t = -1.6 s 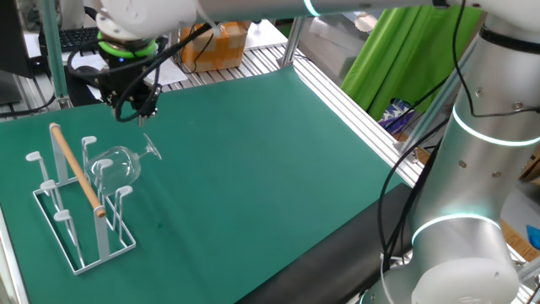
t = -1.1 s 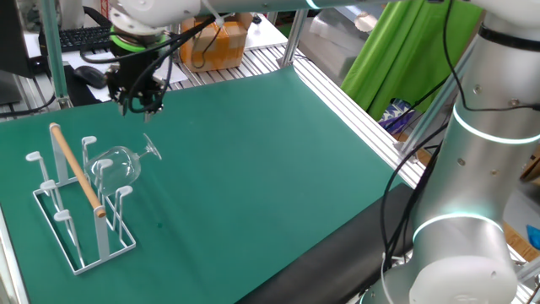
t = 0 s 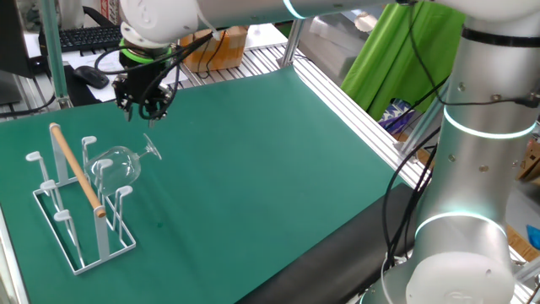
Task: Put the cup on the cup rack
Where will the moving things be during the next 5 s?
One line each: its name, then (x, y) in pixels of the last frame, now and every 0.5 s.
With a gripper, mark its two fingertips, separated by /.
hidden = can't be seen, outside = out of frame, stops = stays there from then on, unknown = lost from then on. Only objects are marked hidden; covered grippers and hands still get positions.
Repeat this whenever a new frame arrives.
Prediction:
gripper: (132, 120)/(149, 124) (140, 122)/(157, 126) (146, 127)/(162, 130) (153, 137)/(163, 138) (160, 145)/(167, 145) (171, 147)/(171, 147) (170, 146)/(170, 146) (170, 151)/(170, 151) stops

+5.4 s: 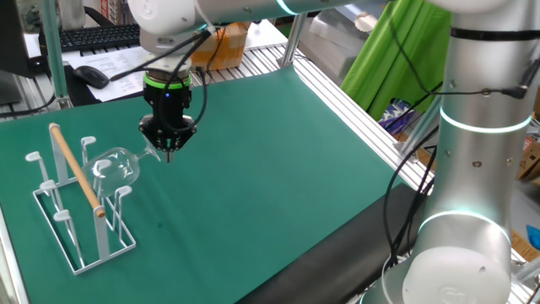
gripper: (168, 161)/(168, 161) (167, 158)/(167, 158) (161, 155)/(161, 155) (160, 152)/(160, 152) (156, 150)/(156, 150) (150, 151)/(150, 151) (144, 147)/(144, 147) (143, 146)/(143, 146) (141, 143)/(141, 143) (141, 139)/(141, 139) (141, 134)/(141, 134)

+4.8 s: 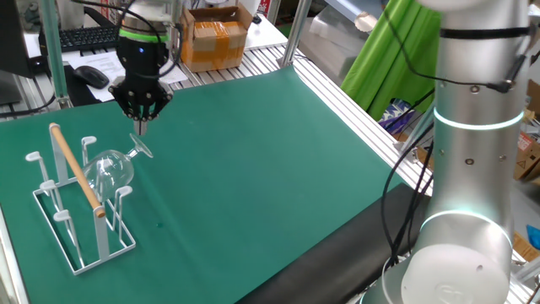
gripper: (141, 134)/(141, 134) (142, 135)/(142, 135) (142, 142)/(142, 142) (141, 143)/(141, 143) (138, 151)/(138, 151) (137, 156)/(137, 156) (133, 162)/(133, 162) (123, 160)/(123, 160) (119, 157)/(119, 157) (120, 149)/(120, 149) (125, 142)/(125, 142)

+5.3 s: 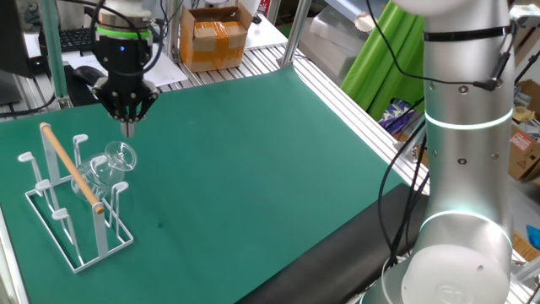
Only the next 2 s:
gripper: (128, 137)/(128, 137) (137, 132)/(137, 132) (147, 133)/(147, 133) (155, 136)/(155, 136) (158, 138)/(158, 138)

